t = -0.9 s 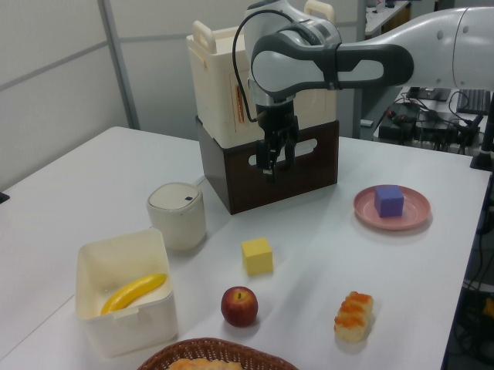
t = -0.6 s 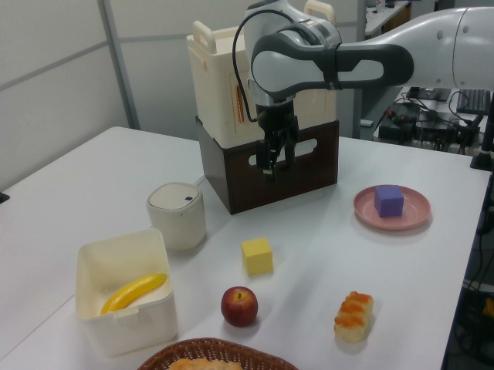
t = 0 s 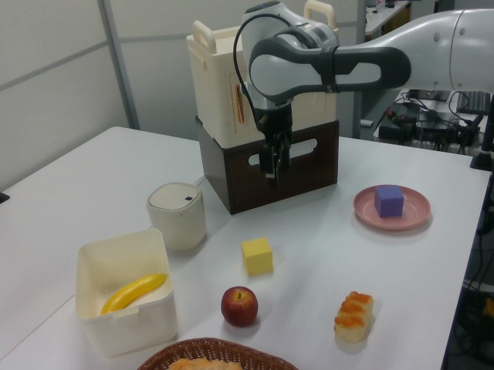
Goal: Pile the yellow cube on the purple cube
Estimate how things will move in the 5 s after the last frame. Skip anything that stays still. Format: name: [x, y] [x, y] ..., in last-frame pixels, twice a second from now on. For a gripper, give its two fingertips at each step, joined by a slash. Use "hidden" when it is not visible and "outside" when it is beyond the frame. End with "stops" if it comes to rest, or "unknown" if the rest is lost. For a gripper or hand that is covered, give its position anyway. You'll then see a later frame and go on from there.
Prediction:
yellow cube: [257, 257] [257, 257] [257, 257] [257, 257] [262, 233] [285, 187] [321, 160] [370, 156] [394, 165] [391, 176] [389, 183]
gripper: [285, 165]/[274, 185] [275, 195]/[275, 215] [265, 224]/[269, 246] [254, 245]/[257, 264] [256, 228]/[258, 242] [284, 175]/[281, 187] [317, 155]/[312, 166] [374, 150]/[369, 160] [396, 159]/[390, 169] [392, 172]/[387, 181] [393, 164]/[384, 180]

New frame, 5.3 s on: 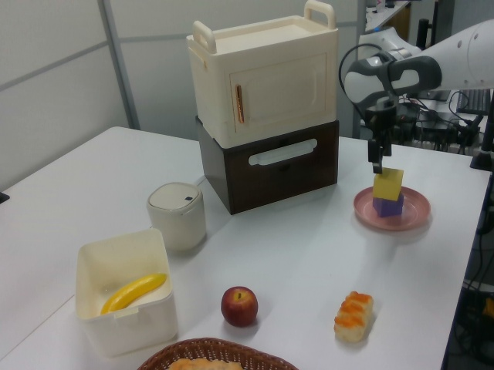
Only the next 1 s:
gripper: [388, 156]/[379, 173] [356, 141]/[346, 158] [314, 144]/[304, 163]

